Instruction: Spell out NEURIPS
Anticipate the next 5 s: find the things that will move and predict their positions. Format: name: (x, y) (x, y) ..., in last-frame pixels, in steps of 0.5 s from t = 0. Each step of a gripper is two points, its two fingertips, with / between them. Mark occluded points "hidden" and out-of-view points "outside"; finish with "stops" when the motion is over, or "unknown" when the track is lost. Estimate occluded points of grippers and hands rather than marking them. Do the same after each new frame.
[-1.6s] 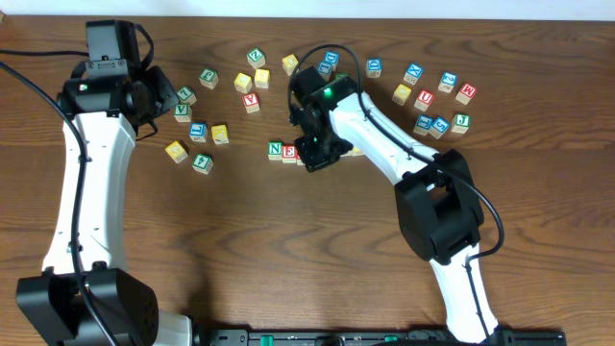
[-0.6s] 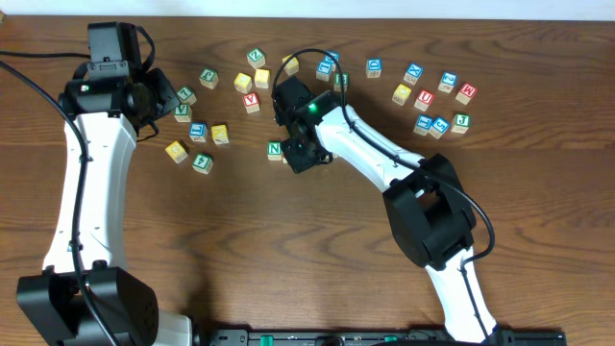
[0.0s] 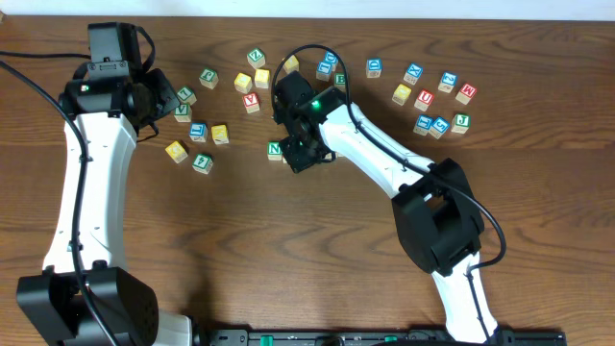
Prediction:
robot's left gripper: (158, 99)/(160, 98) (158, 99)/(160, 98) (158, 99)/(160, 98) (158, 99)/(160, 98) (183, 117)/(185, 116) (218, 138)/(220, 138) (236, 143)/(237, 142) (255, 155)/(257, 155) (269, 149)/(271, 149) (273, 146)/(275, 146) (274, 143)/(276, 142)
robot's right gripper: (299, 161)/(299, 161) (284, 170)/(284, 170) (287, 162)/(287, 162) (288, 160)/(288, 160) (350, 120)/(350, 120) (372, 133)/(372, 133) (370, 139)/(370, 139) (369, 143)/(369, 143) (369, 148)/(369, 148) stops

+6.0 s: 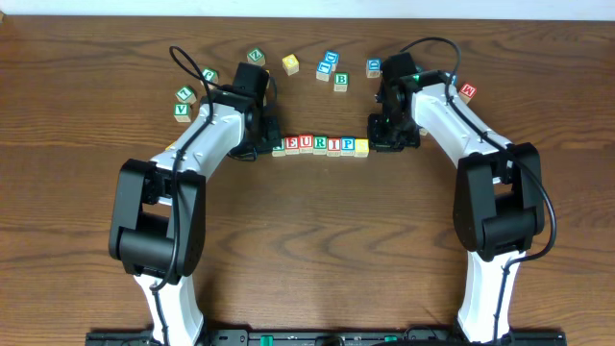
robot's left gripper: (272, 147)/(273, 146) (215, 104)/(217, 104) (164, 105)/(165, 104) (156, 106)/(158, 105) (156, 106)/(157, 105) (156, 106)/(157, 105) (156, 106)/(158, 105) (156, 106)/(158, 105) (149, 110)/(163, 103) stops
robot's right gripper: (379, 149)/(379, 149) (372, 108)/(373, 108) (310, 110)/(310, 110) (302, 123)/(302, 123) (300, 129)/(300, 129) (304, 132)/(304, 132) (299, 125)/(299, 125) (291, 128)/(291, 128) (297, 124)/(297, 124) (352, 124)/(352, 124) (371, 138)/(371, 138)

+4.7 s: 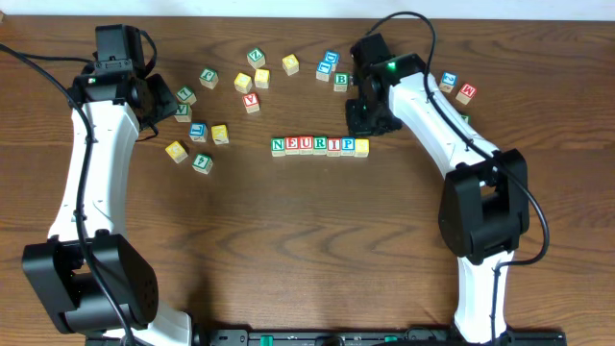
robot's right gripper: (364, 132)/(364, 132) (372, 147)/(372, 147) (368, 158)/(368, 158) (364, 155)/(364, 155) (368, 144)/(368, 144) (374, 142)/(374, 142) (371, 144)/(371, 144) (370, 145)/(370, 145) (367, 134)/(367, 134) (321, 139)/(321, 139) (325, 145)/(325, 145)

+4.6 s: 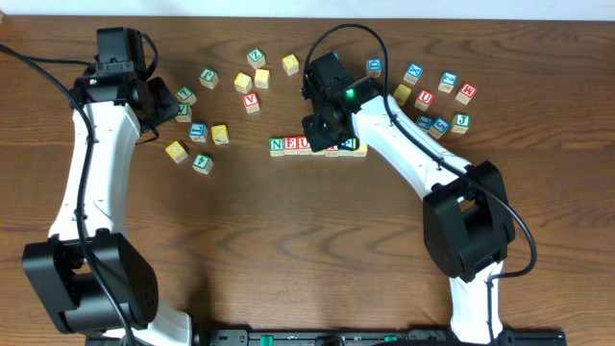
robot's right gripper: (319, 137)/(319, 137) (326, 147)/(326, 147) (330, 156)/(330, 156) (332, 157)/(332, 157) (331, 155)/(331, 155) (336, 162)/(336, 162) (347, 160)/(347, 160) (347, 159)/(347, 159) (362, 158)/(362, 158) (365, 154)/(365, 154) (377, 138)/(377, 138)

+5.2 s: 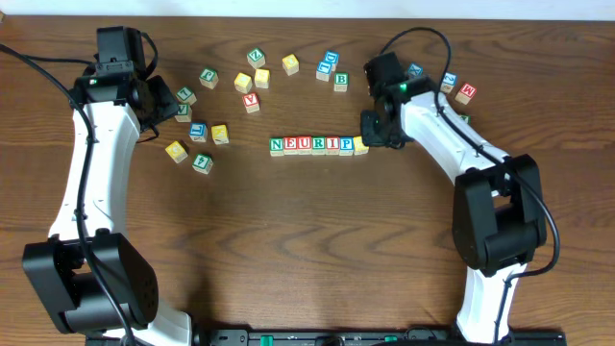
robot's left gripper: (148, 112)/(166, 104) (148, 112)/(166, 104) (148, 112)/(166, 104) (146, 111)/(165, 102) (86, 91)/(141, 65) stops
robot's right gripper: (378, 138)/(379, 138) (370, 144)/(372, 144) (370, 145)/(370, 145) (374, 129)/(378, 128) (439, 87)/(460, 88) (465, 81)/(527, 85) (468, 113)/(530, 118) (474, 87)/(538, 89) (489, 105)/(558, 103) (465, 177)/(525, 174) (452, 192)/(507, 190)

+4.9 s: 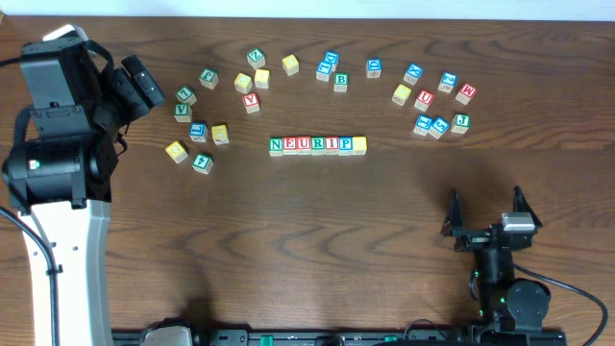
robot's left gripper: (86, 91)/(141, 66) (86, 91)/(141, 66) (86, 91)/(141, 66) (89, 100)/(144, 74) (97, 112)/(153, 94) (114, 180)/(170, 170) (131, 205)/(183, 196) stops

